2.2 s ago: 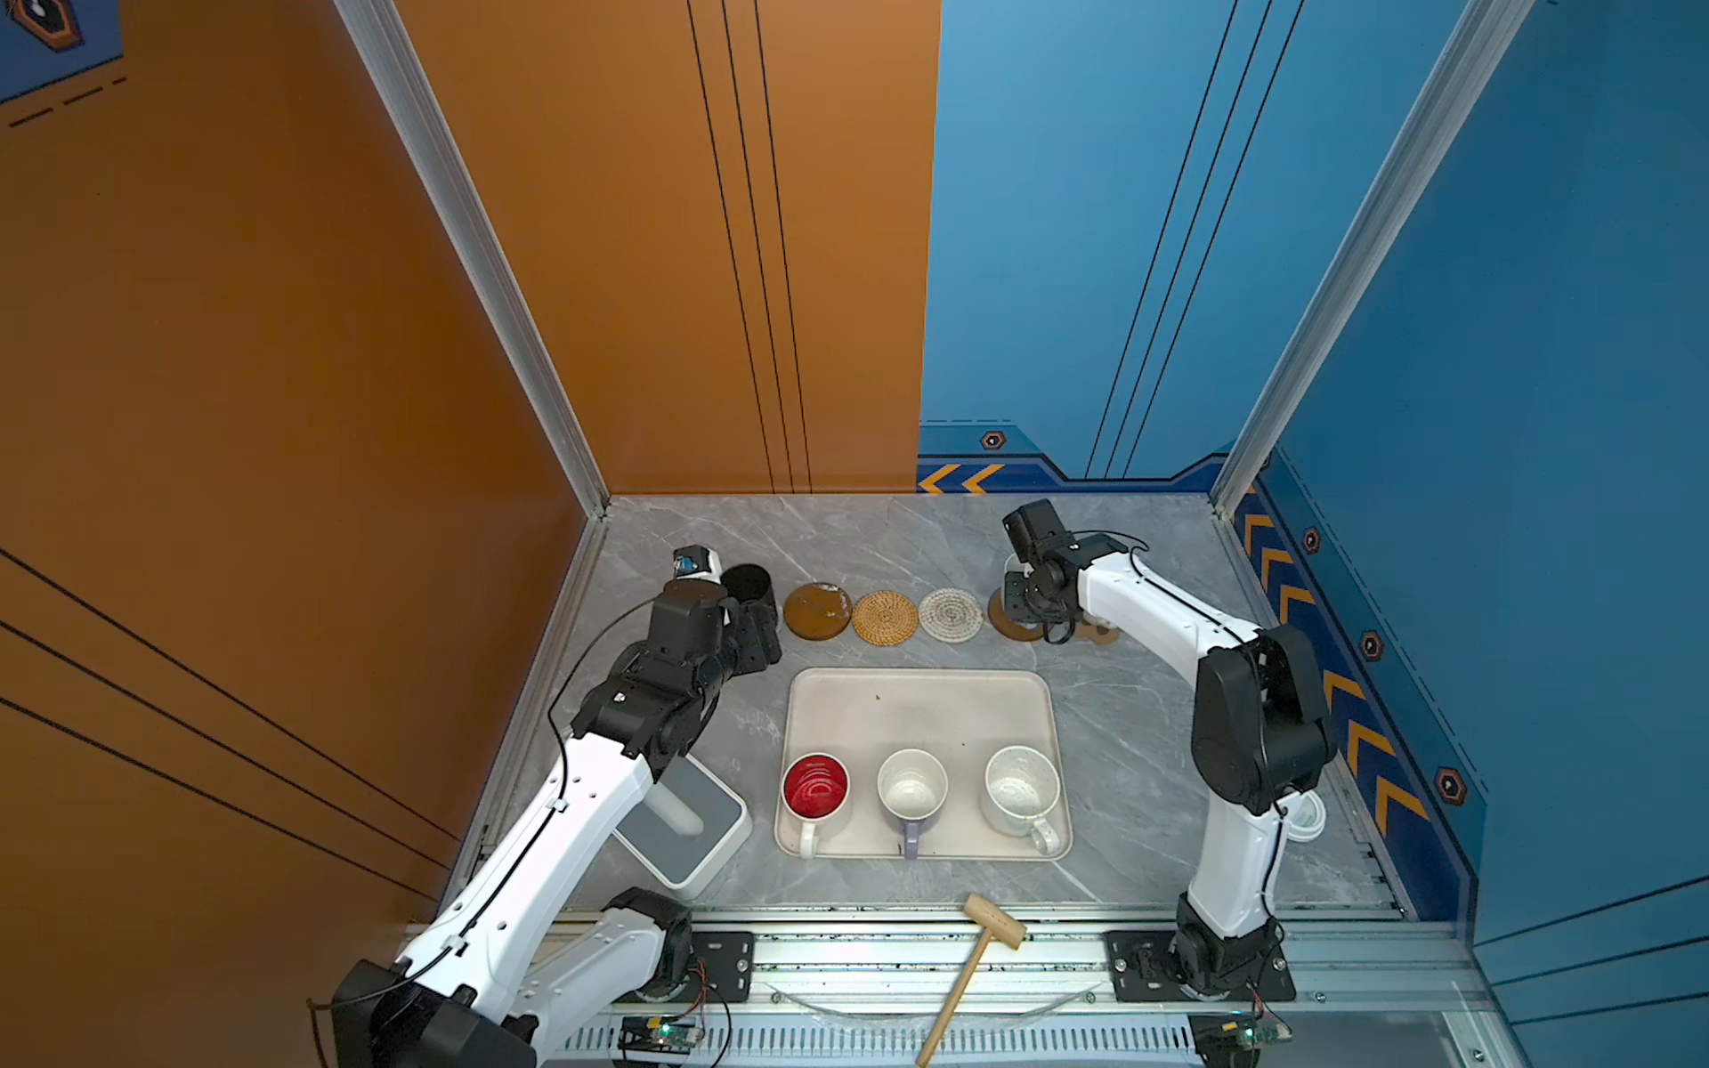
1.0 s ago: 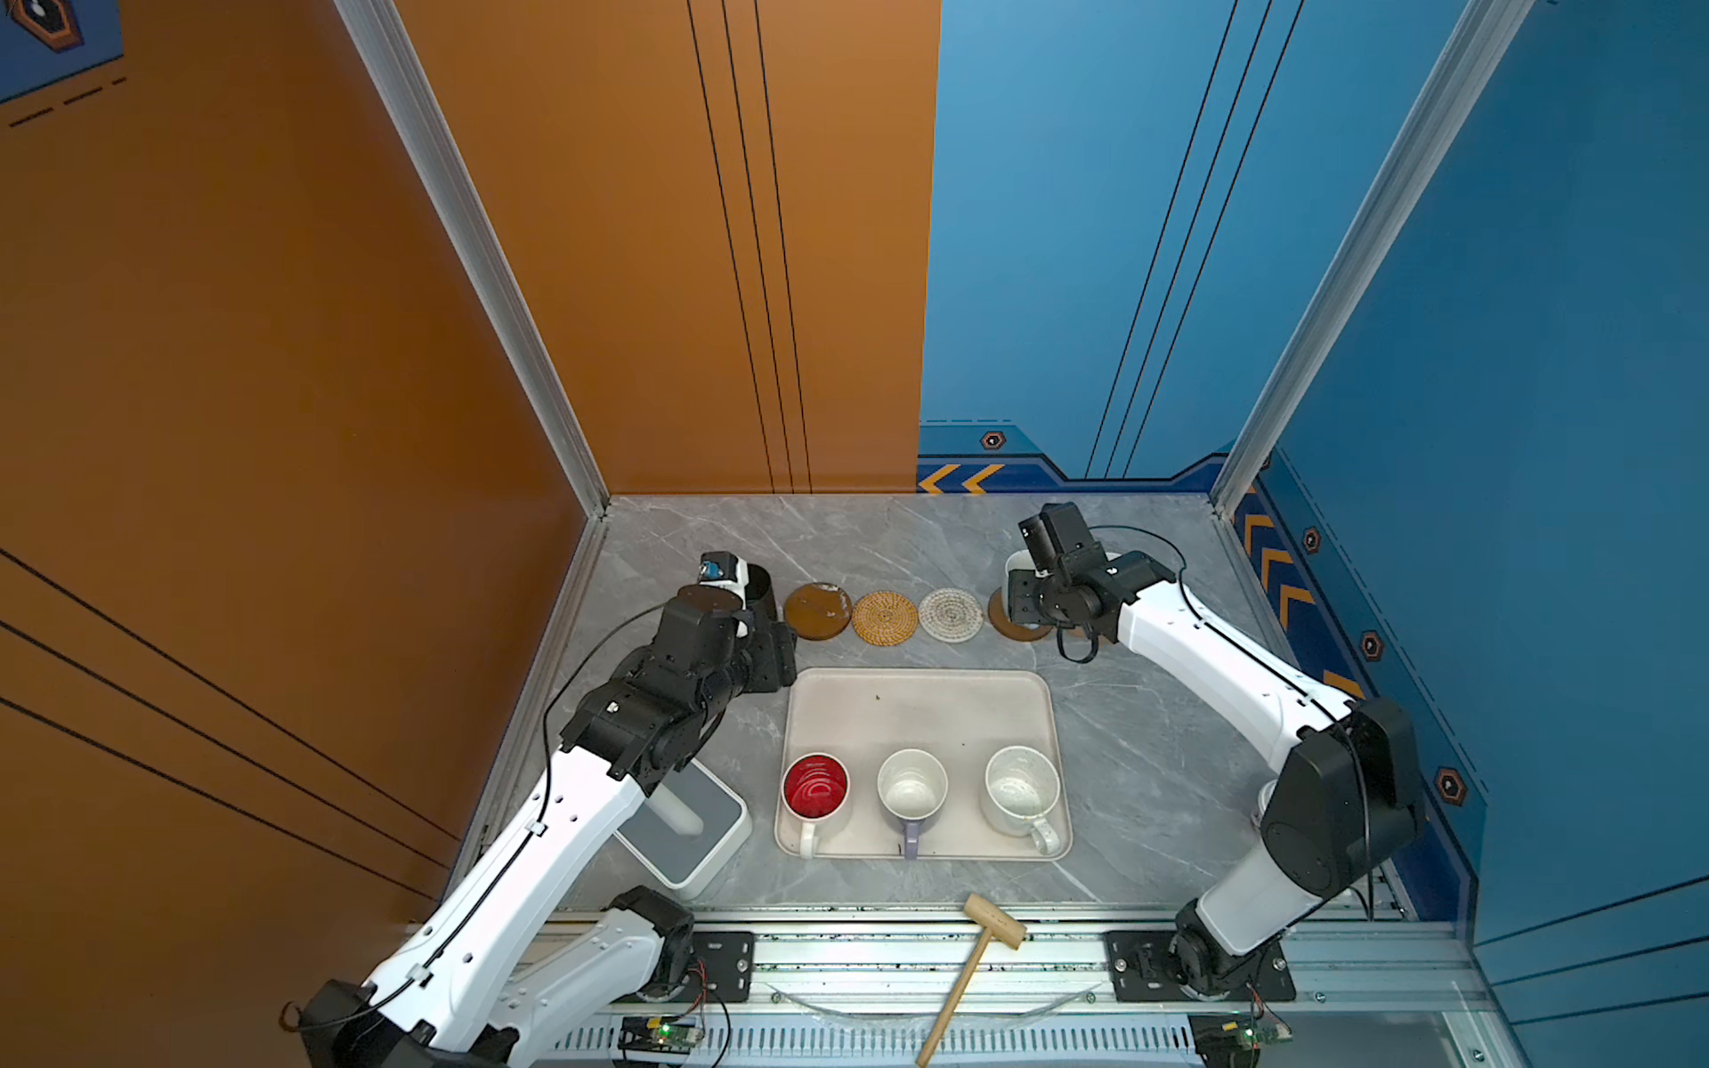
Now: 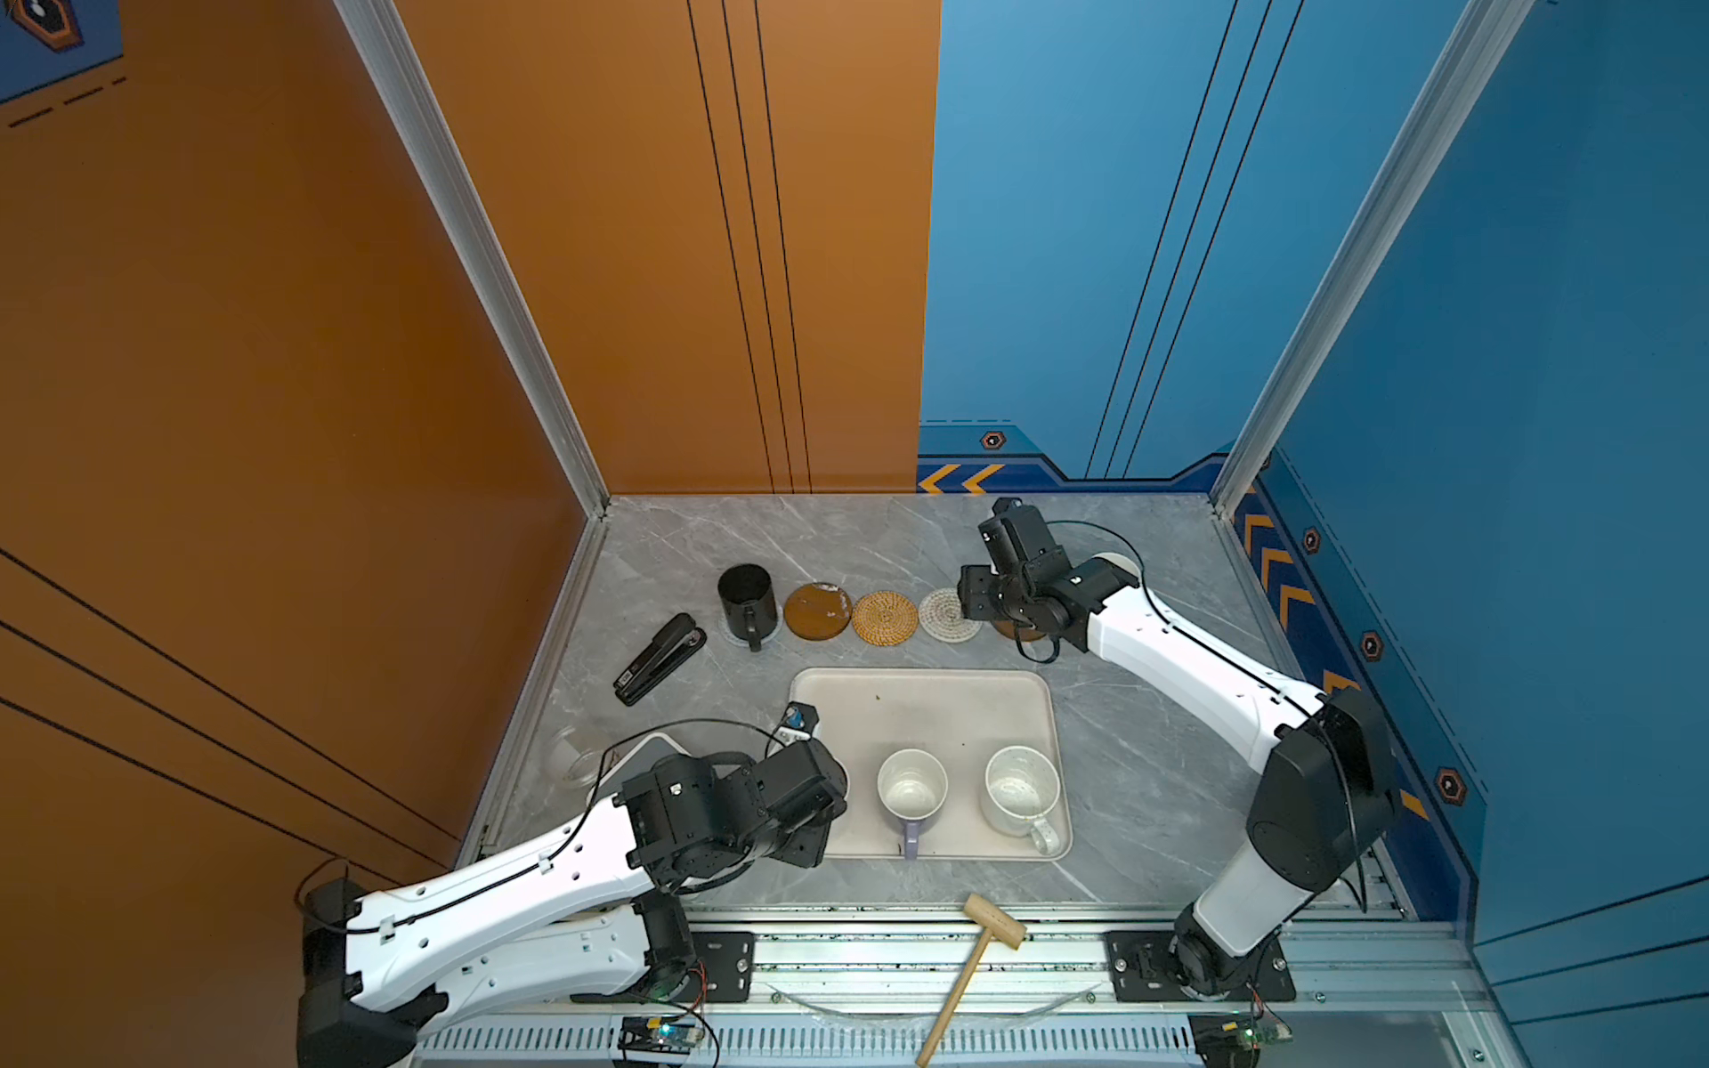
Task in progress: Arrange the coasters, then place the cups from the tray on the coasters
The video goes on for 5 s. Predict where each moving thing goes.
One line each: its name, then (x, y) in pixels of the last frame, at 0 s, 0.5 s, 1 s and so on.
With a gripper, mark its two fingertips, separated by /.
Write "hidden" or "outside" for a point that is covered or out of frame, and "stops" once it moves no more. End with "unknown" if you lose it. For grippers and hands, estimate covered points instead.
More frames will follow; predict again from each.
white mug with red interior: hidden (815, 798) (815, 798) (815, 798) (815, 796) (815, 792) (815, 787) (817, 783) (829, 769) (825, 728) (809, 676)
robot's left gripper: (781, 807)/(828, 820) (764, 828)/(809, 833) (781, 829)/(824, 832) (786, 833)/(822, 833) (793, 828)/(822, 828) (796, 825)/(821, 824) (799, 824)/(818, 824) (805, 822)/(816, 822) (820, 810)/(830, 811) (817, 769)/(828, 769) (797, 700)/(808, 700)
robot's right gripper: (962, 589)/(1004, 588) (943, 594)/(982, 596) (938, 592)/(976, 595) (934, 594)/(972, 597) (935, 596)/(971, 599) (934, 600)/(970, 603) (935, 600)/(971, 604) (937, 601)/(972, 604) stops

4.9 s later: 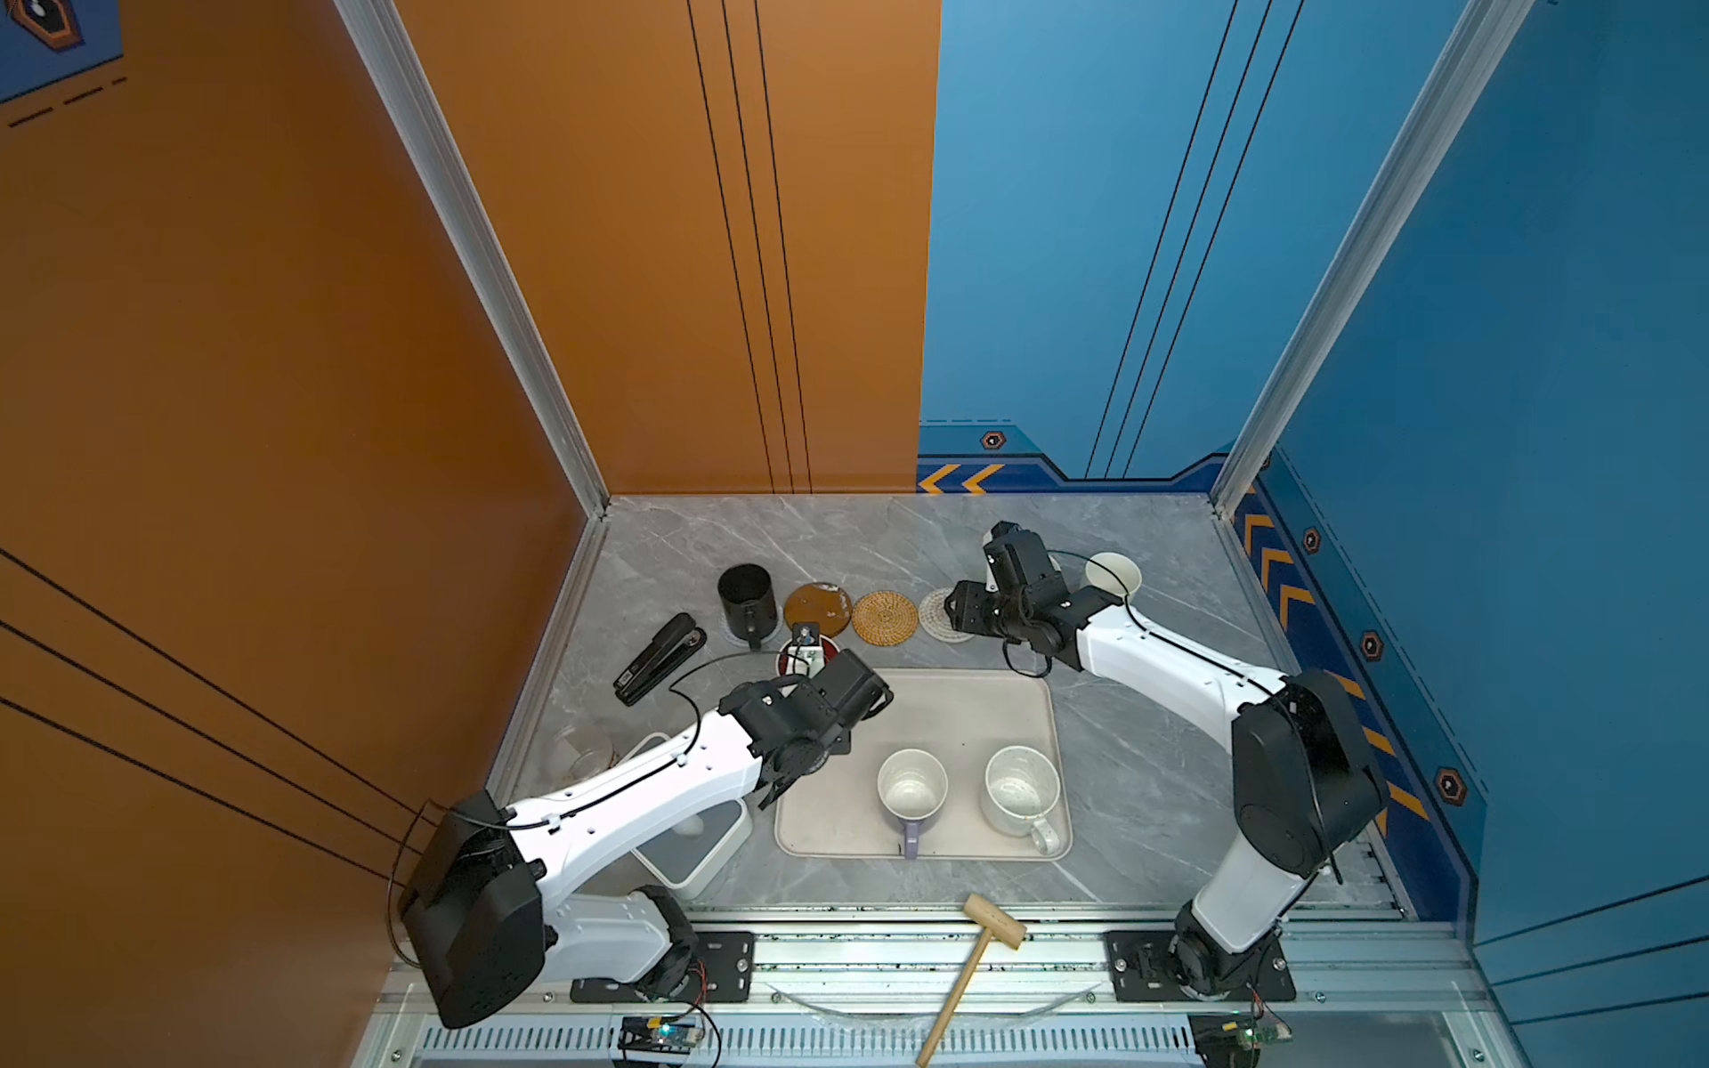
white mug with red interior: (809, 676) hidden hidden hidden hidden hidden hidden hidden hidden hidden (817, 590)
robot's left gripper: (803, 711)/(814, 711) (807, 650)/(817, 650) (818, 617)/(827, 617) (822, 606)/(831, 606) (818, 609)/(827, 608) (816, 610)/(825, 609) (815, 613)/(824, 613) (811, 615)/(827, 614) (805, 604)/(829, 601) (827, 590)/(858, 589) (854, 614)/(885, 618)
robot's right gripper: (949, 604)/(982, 609) (965, 603)/(997, 609) (968, 602)/(1001, 609) (971, 602)/(1003, 609) (972, 602)/(1004, 609) (972, 602)/(1004, 609) (972, 602)/(1004, 609) (971, 602)/(1003, 609) (971, 602)/(1003, 609) (969, 616)/(1004, 617) (1024, 713)/(1062, 705)

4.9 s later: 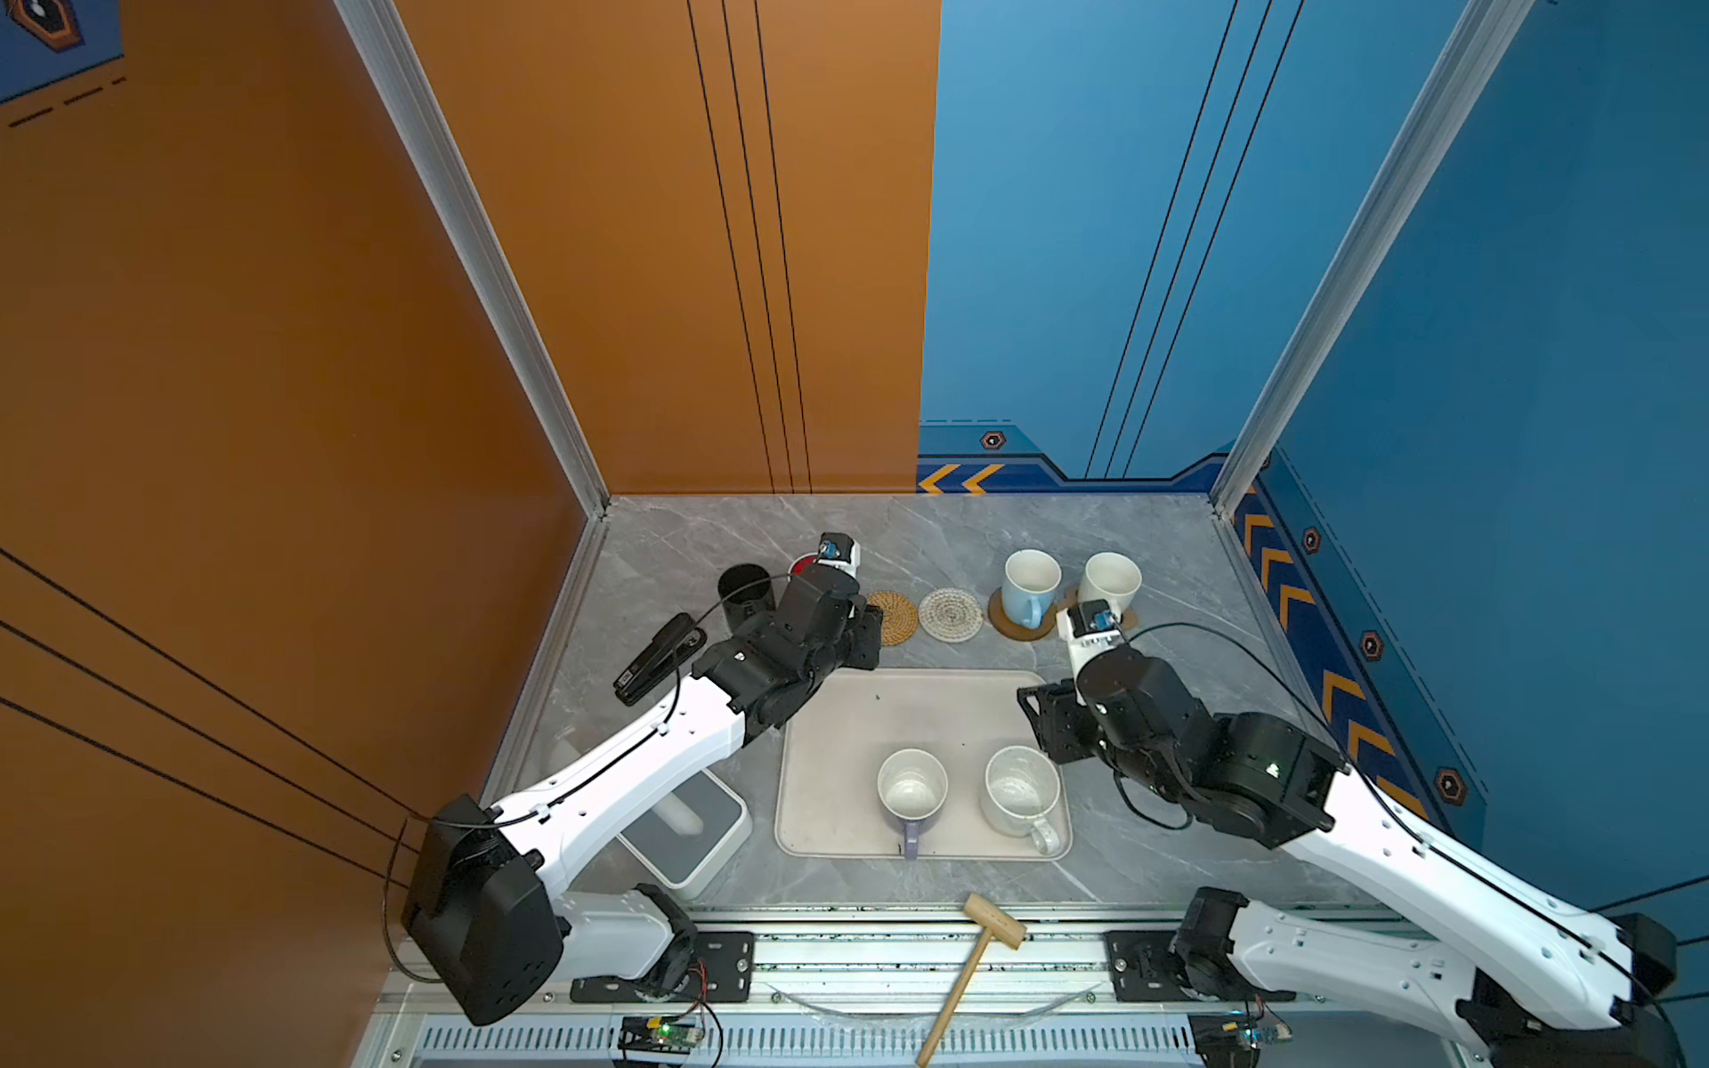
large white mug: (1023, 796) (1023, 796) (1023, 796) (1023, 795) (1023, 793) (1027, 787) (1023, 775) (1016, 760) (1015, 764) (1015, 772) (1016, 780)
robot's right gripper: (1022, 695)/(1060, 687) (1030, 817)/(1066, 808) (1043, 841)/(1079, 834) (1043, 839)/(1074, 835) (1038, 836)/(1059, 833) (1037, 833)/(1045, 832) (1035, 827)/(1044, 825) (1029, 795)/(1039, 793) (1025, 788)/(1034, 786) (1027, 810)/(1036, 808) (1021, 825)/(1040, 822)

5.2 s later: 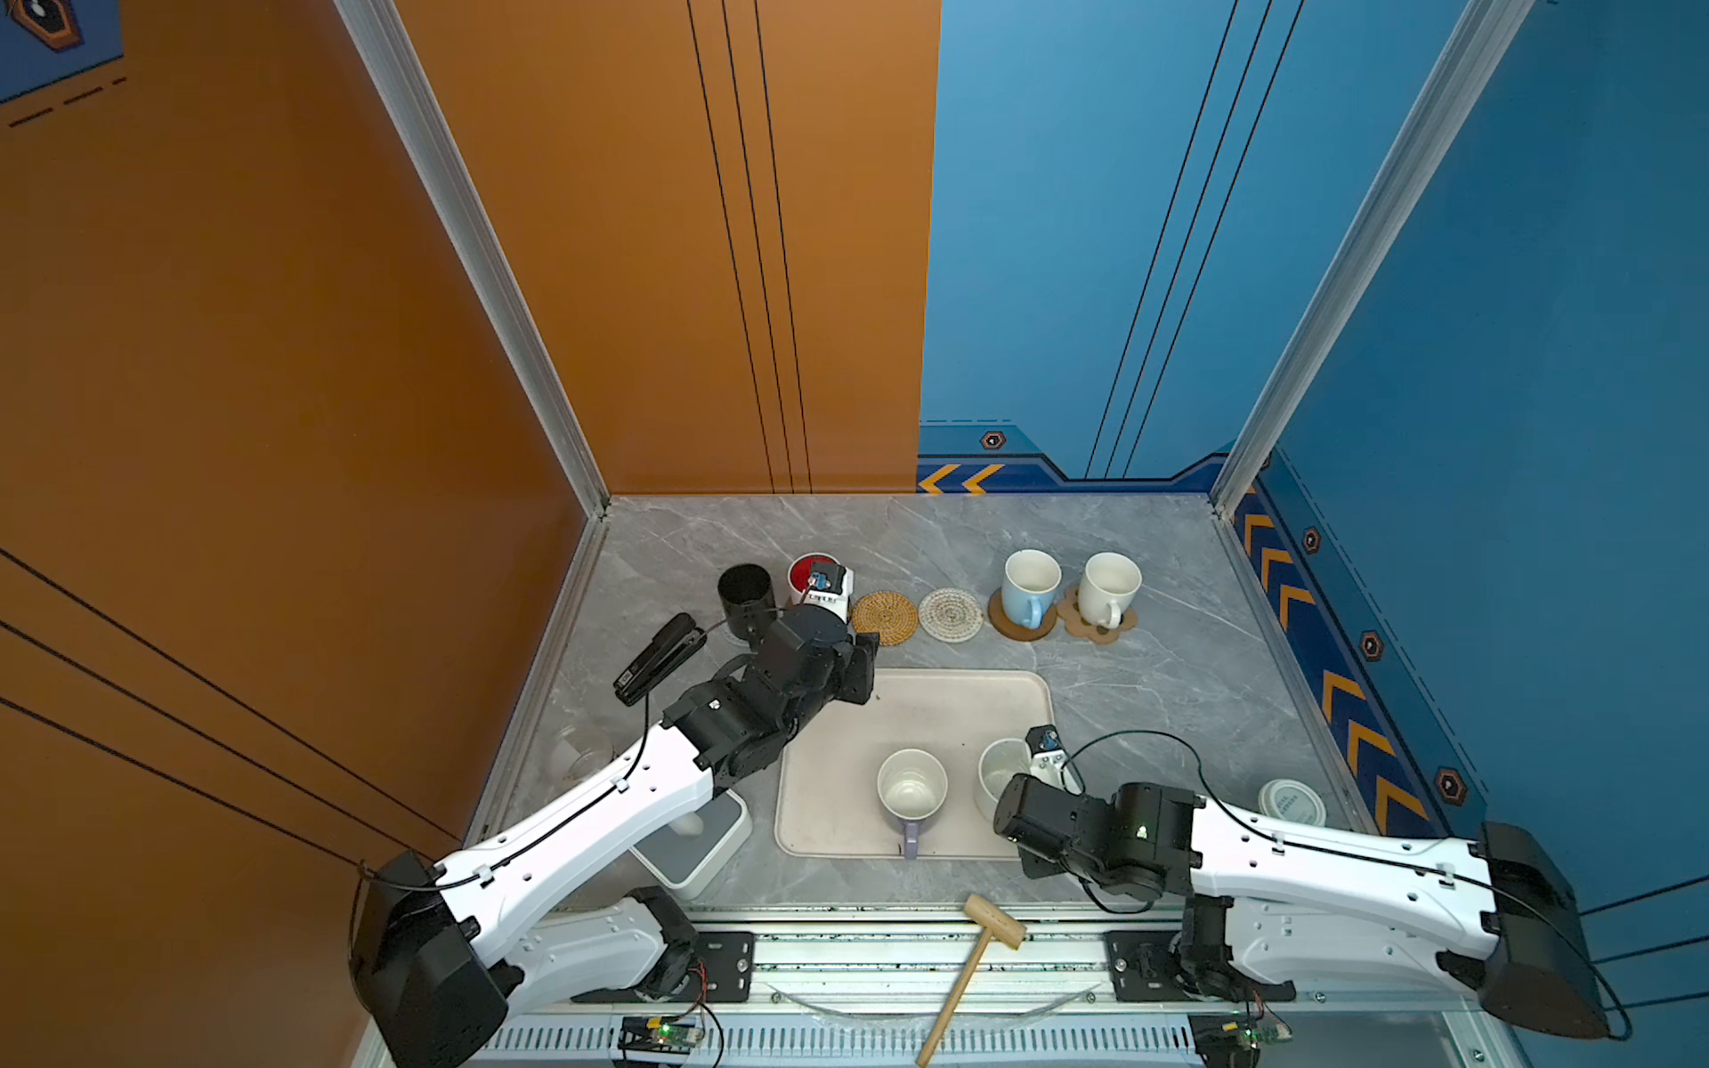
large white mug: (1015, 782) (1015, 782) (1015, 780) hidden hidden (991, 710) (971, 666) (953, 620) (951, 600) stops
robot's left gripper: (843, 633)/(879, 639) (838, 647)/(873, 654) (833, 651)/(868, 657) (829, 649)/(864, 655) (828, 648)/(863, 653) (822, 647)/(857, 652) (811, 647)/(847, 651) stops
robot's right gripper: (1021, 830)/(1049, 825) (1027, 829)/(1051, 824) (1023, 835)/(1045, 829) (1028, 829)/(1033, 827) (1027, 823)/(1035, 820) (1015, 777)/(1022, 774) (984, 707)/(991, 705) (961, 655)/(967, 653) (960, 634)/(966, 632) stops

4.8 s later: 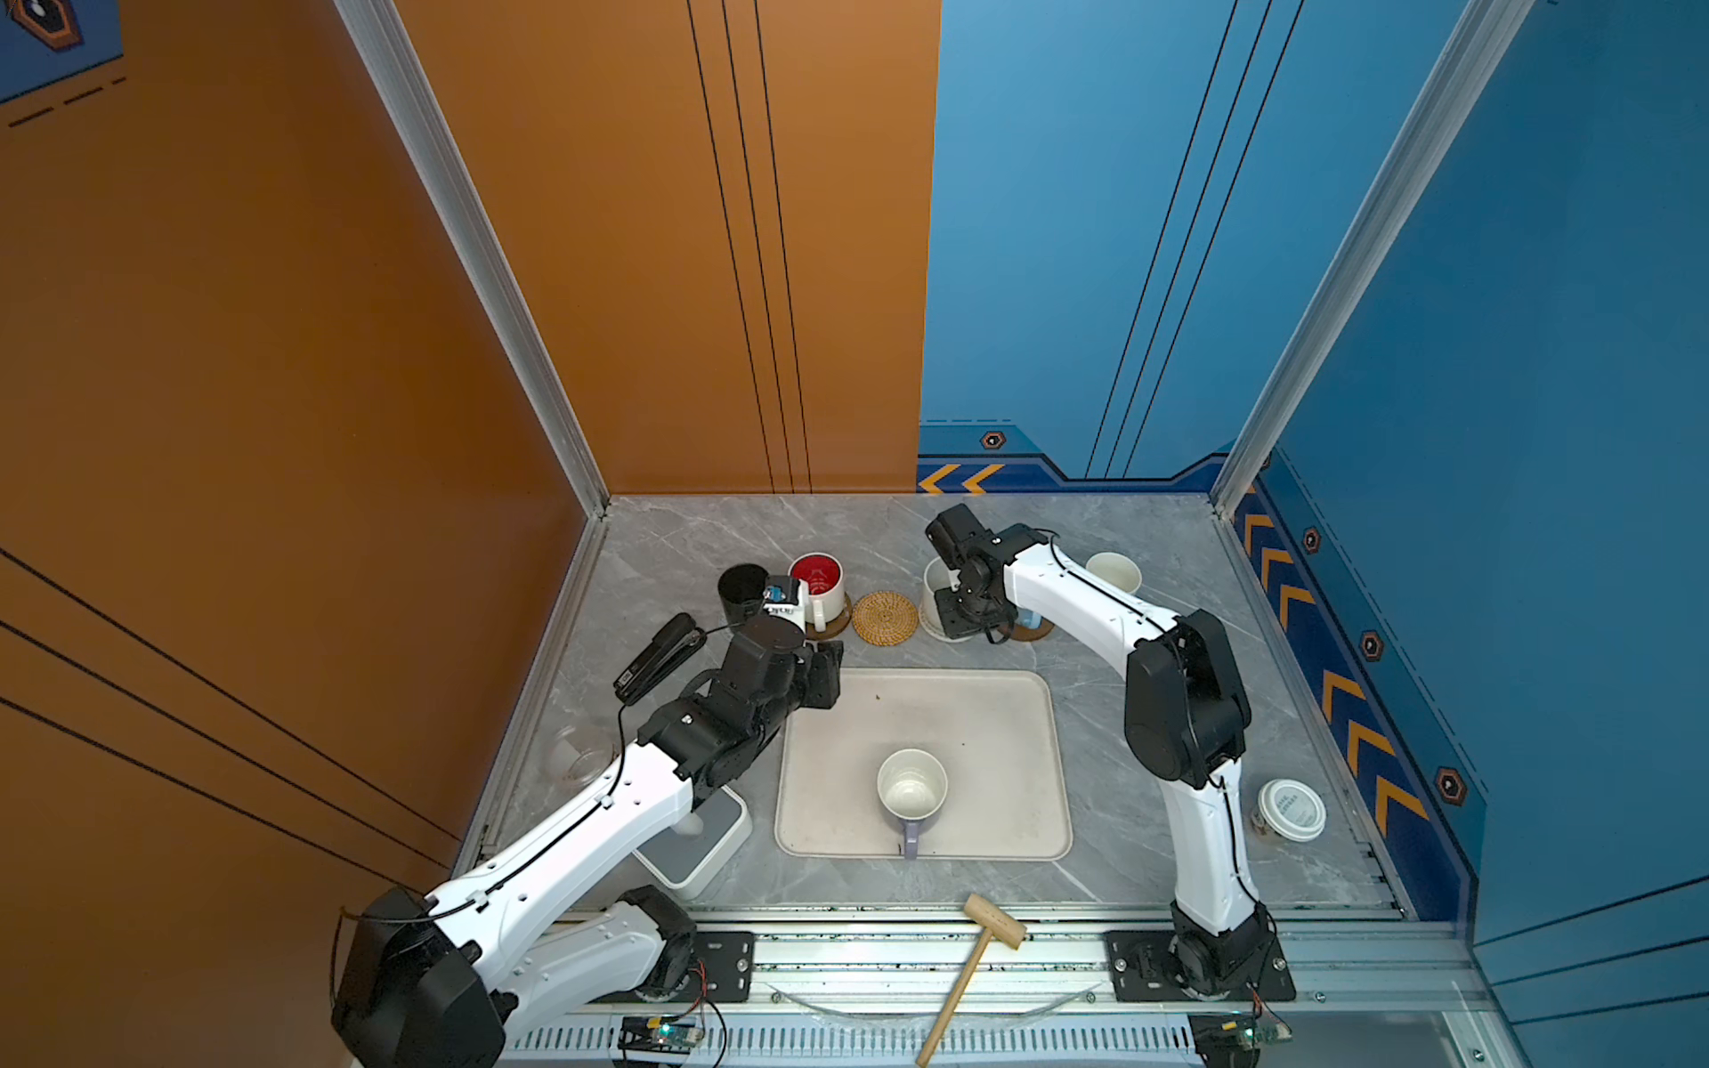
robot's left gripper: (805, 645)/(841, 646) (805, 645)/(841, 646) (804, 644)/(840, 646) (803, 645)/(839, 647) (809, 653)/(845, 656) (875, 744)/(914, 760) (900, 796)/(944, 817) (892, 829)/(937, 845) (885, 822)/(922, 832) (885, 824)/(910, 830) (889, 822)/(904, 826)
robot's right gripper: (963, 624)/(969, 623) (963, 628)/(970, 627) (954, 628)/(975, 623) (952, 622)/(988, 614) (964, 631)/(1007, 620) (984, 616)/(1033, 606) (987, 596)/(1038, 593) (998, 603)/(1050, 603) stops

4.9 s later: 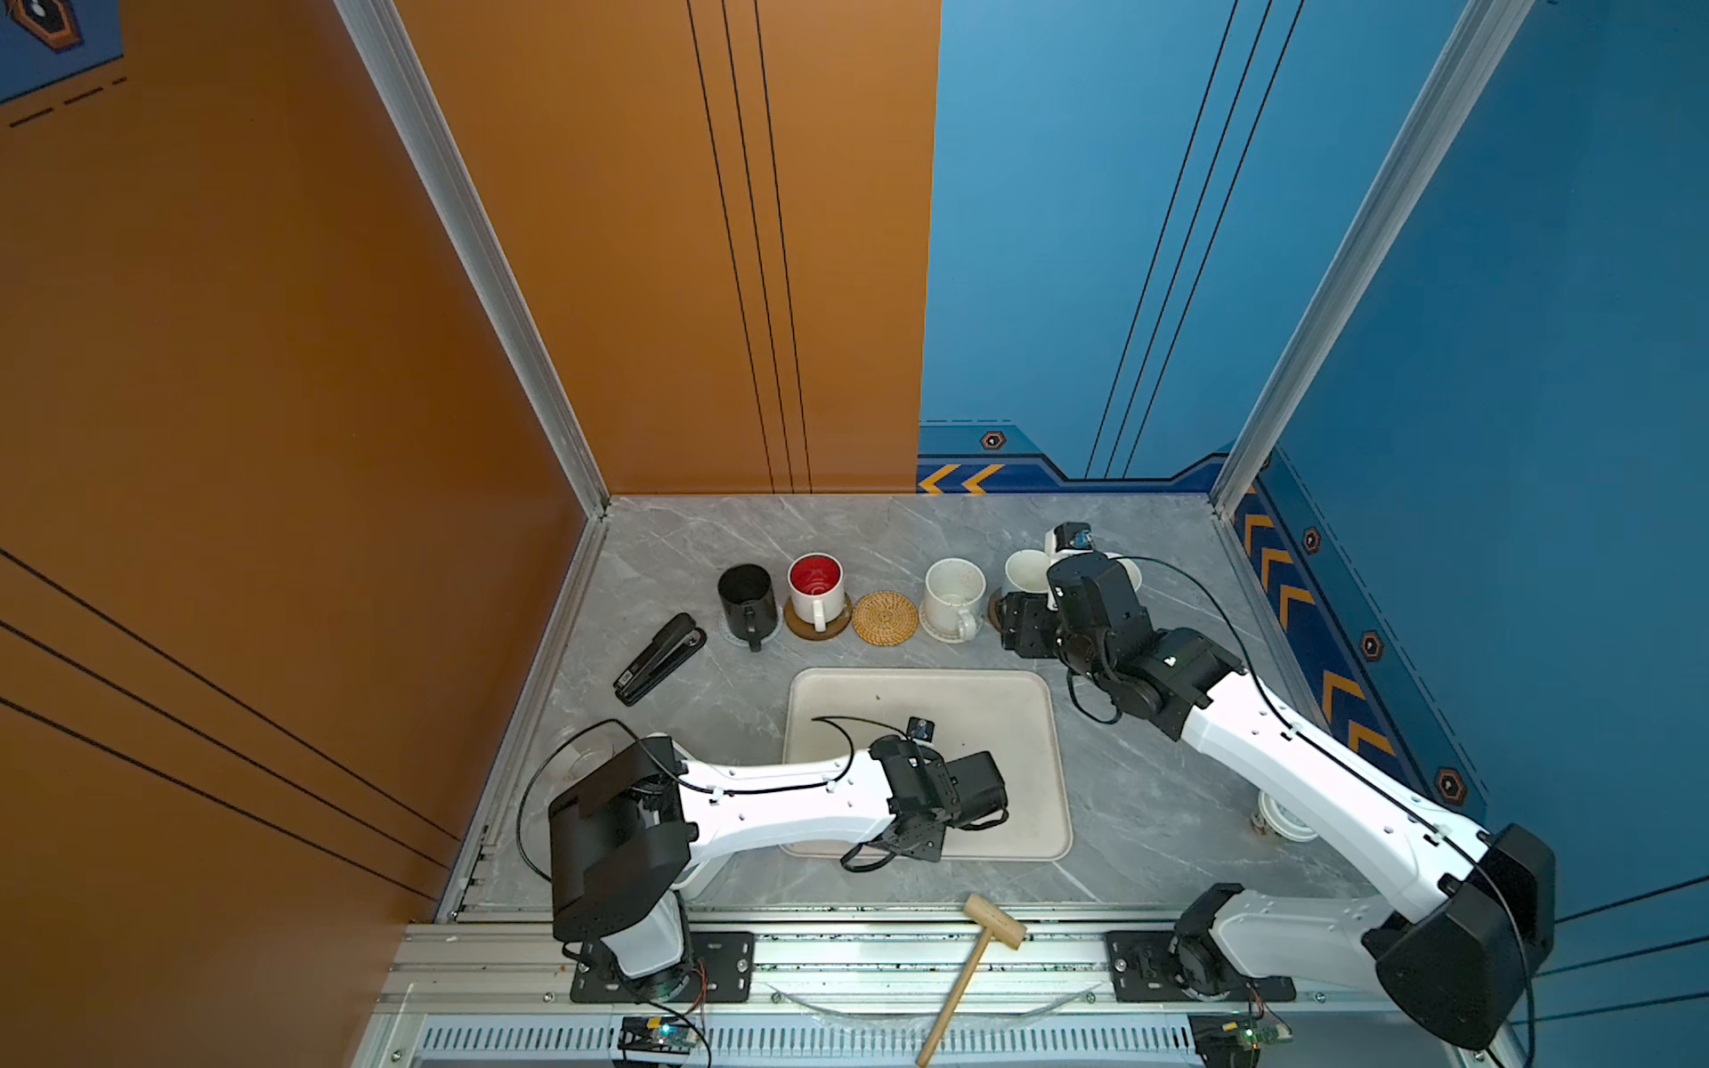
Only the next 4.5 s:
robot's left gripper: (887, 822)/(906, 827) (892, 819)/(902, 822) (885, 787)/(895, 789) (874, 725)/(884, 727) (873, 673)/(883, 675) (876, 636)/(885, 637) (877, 629)/(886, 629) (873, 627)/(882, 627) (875, 627)/(883, 627) (865, 622)/(896, 622)

